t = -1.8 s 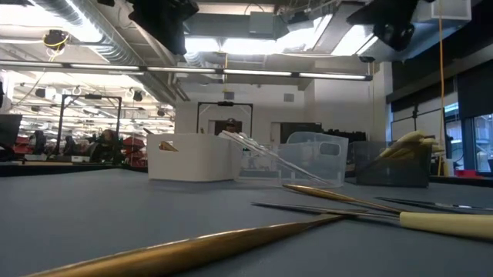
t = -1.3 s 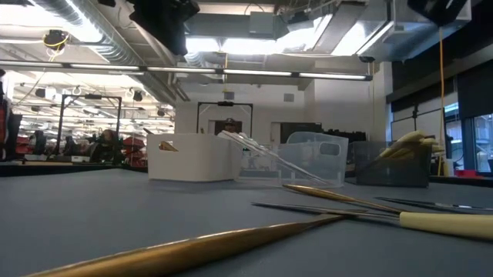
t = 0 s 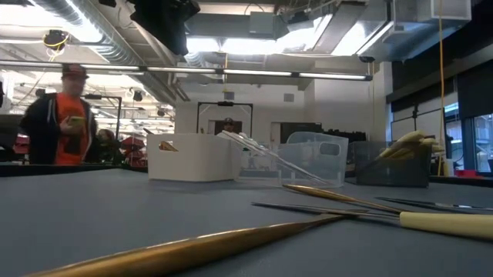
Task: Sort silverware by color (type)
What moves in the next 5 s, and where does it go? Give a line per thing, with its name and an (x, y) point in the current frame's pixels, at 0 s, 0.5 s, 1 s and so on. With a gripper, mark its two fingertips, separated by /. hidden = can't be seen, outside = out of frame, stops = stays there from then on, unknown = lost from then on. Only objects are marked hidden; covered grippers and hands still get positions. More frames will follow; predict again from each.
cream-handled knife: (416, 220) (416, 220) (416, 220) (415, 221) (414, 222) (411, 224) (412, 215) (412, 157) (412, 76) (404, 38) (399, 46)
robot's left gripper: (185, 54)/(180, 54) (185, 54)/(180, 53) (185, 54)/(180, 54) (185, 54)/(180, 54) (185, 54)/(180, 54) (185, 54)/(180, 54) (185, 54)/(180, 54) (186, 54)/(181, 53) (187, 53)/(182, 53) (195, 48)/(191, 48) (203, 43)/(199, 42)
robot's right gripper: outside outside outside outside outside outside outside outside outside (450, 17)/(449, 20) (414, 24)/(417, 28)

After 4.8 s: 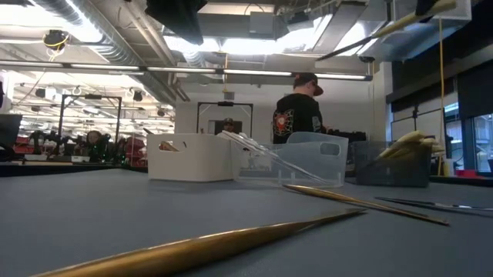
cream-handled knife: (394, 28) (407, 74) (421, 120) (409, 130) (398, 141) (393, 145) (392, 145) (390, 151) stops
robot's left gripper: (201, 45)/(197, 44) (205, 42)/(201, 41) (208, 40)/(204, 39) (214, 35)/(211, 34) (216, 34)/(213, 32) (215, 34)/(213, 32) (215, 34)/(213, 32) (215, 34)/(213, 32) (214, 35)/(214, 31) (203, 16)/(204, 7) (217, 17)/(218, 3)
robot's right gripper: (422, 17)/(424, 21) (407, 46)/(410, 49) (440, 105)/(444, 105) (411, 121)/(415, 122) (399, 136)/(404, 136) (396, 138)/(400, 138) (394, 137)/(400, 138) (382, 137)/(391, 139) (382, 137)/(391, 139) (379, 130)/(387, 132) (368, 97)/(376, 102)

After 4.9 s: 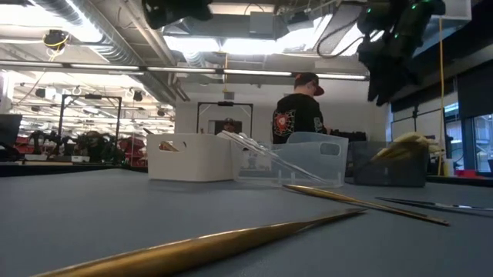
robot's left gripper: (210, 17)/(211, 4) (257, 64)/(262, 45) (256, 66)/(263, 43) (249, 65)/(255, 40) (243, 49)/(249, 17) (249, 46)/(261, 14) outside (258, 80)/(271, 60) (226, 160)/(235, 148) (232, 187)/(241, 180) (238, 172)/(245, 167)
robot's right gripper: (370, 102)/(377, 106) (351, 81)/(356, 87) (343, 67)/(347, 73) (343, 61)/(346, 67) (345, 53)/(346, 60) stops

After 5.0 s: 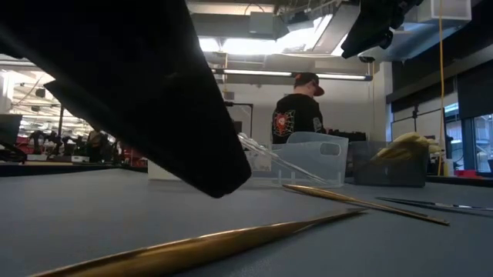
gold utensil: (193, 251) (193, 251) (193, 251) (200, 251) (214, 248) (227, 242) (237, 240) (231, 236) (229, 226) (226, 188) (230, 170)
robot's left gripper: (238, 172)/(245, 167) (235, 197)/(242, 196) (228, 200)/(234, 201) (219, 219)/(224, 219) (215, 223)/(225, 224) (206, 220)/(207, 230) (197, 223)/(193, 234) (193, 251)/(192, 256) (193, 251)/(192, 255) (200, 174)/(199, 175) (215, 170)/(215, 171)

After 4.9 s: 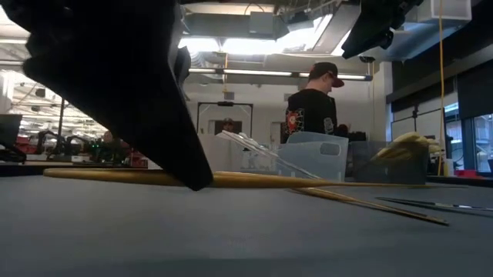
gold utensil: (233, 180) (220, 129) (207, 78) (194, 28) (180, 62) (175, 89) (177, 120) (178, 136) (185, 146) (185, 153) (185, 153)
robot's left gripper: (212, 171)/(211, 172) (227, 141)/(228, 141) (217, 51)/(219, 48) (184, 21)/(186, 19) (169, 61)/(171, 60) (169, 81)/(171, 80) (171, 117)/(173, 117) (173, 133)/(175, 133) (180, 142)/(183, 141) (185, 141)/(193, 137) (191, 109)/(198, 105)
robot's right gripper: (343, 51)/(344, 58) (345, 48)/(346, 55) (352, 38)/(352, 46) stops

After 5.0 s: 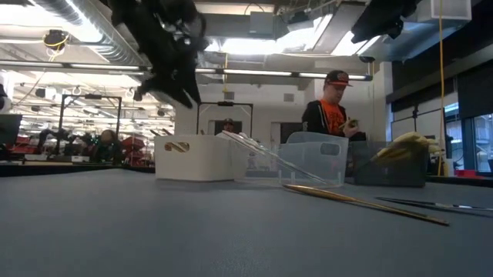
robot's left gripper: (191, 109)/(198, 105) (202, 68)/(203, 64) (201, 38)/(197, 31) (197, 33)/(193, 25) stops
robot's right gripper: (352, 35)/(352, 43) (325, 25)/(328, 38) (296, 39)/(300, 54) (289, 103)/(300, 114) (293, 155)/(305, 159) (299, 184)/(311, 186) (302, 196)/(313, 196) (303, 197)/(314, 197) (305, 198)/(313, 198) (307, 197)/(310, 197) (301, 195)/(304, 195)

